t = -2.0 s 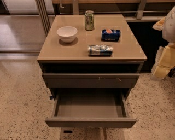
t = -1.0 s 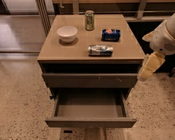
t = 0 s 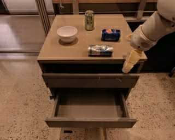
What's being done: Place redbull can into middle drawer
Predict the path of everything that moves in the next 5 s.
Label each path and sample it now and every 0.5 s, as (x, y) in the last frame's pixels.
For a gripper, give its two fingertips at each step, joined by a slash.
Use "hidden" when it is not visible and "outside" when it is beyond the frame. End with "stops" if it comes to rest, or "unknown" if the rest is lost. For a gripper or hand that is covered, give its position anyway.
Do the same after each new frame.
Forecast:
silver and blue Red Bull can: (100, 50) (100, 50) (100, 50) (100, 50) (100, 50) (100, 51) (99, 52) (99, 52) (102, 50) (108, 51) (112, 58)
robot gripper with yellow fingers: (125, 71)/(126, 38) (118, 64)/(117, 33) (112, 62)/(110, 34) (107, 65)/(106, 41) (106, 63)/(105, 44) (105, 61)/(105, 46) (105, 58)/(105, 48) (105, 59)/(106, 48) (109, 59)/(110, 46) (113, 63)/(118, 50) (116, 71)/(122, 57)

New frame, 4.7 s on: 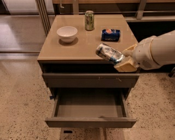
silver and blue Red Bull can: (111, 54) (113, 60) (113, 68) (116, 85) (115, 97) (113, 103) (108, 104) (105, 104) stops
robot gripper with yellow fingers: (115, 67)/(121, 54) (116, 73)/(122, 59) (116, 81)/(122, 68) (117, 96)/(124, 86) (116, 108)/(123, 99) (113, 113)/(120, 106) (109, 113)/(115, 106) (106, 113)/(112, 106) stops

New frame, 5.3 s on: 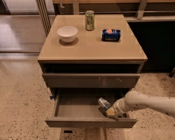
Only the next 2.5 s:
silver and blue Red Bull can: (106, 105) (106, 109) (105, 111) stops
robot gripper with yellow fingers: (107, 113)/(112, 106) (105, 115)/(112, 105) (102, 119)/(113, 102) (108, 120)/(117, 101) (115, 122)/(125, 102) (120, 123)/(130, 103)

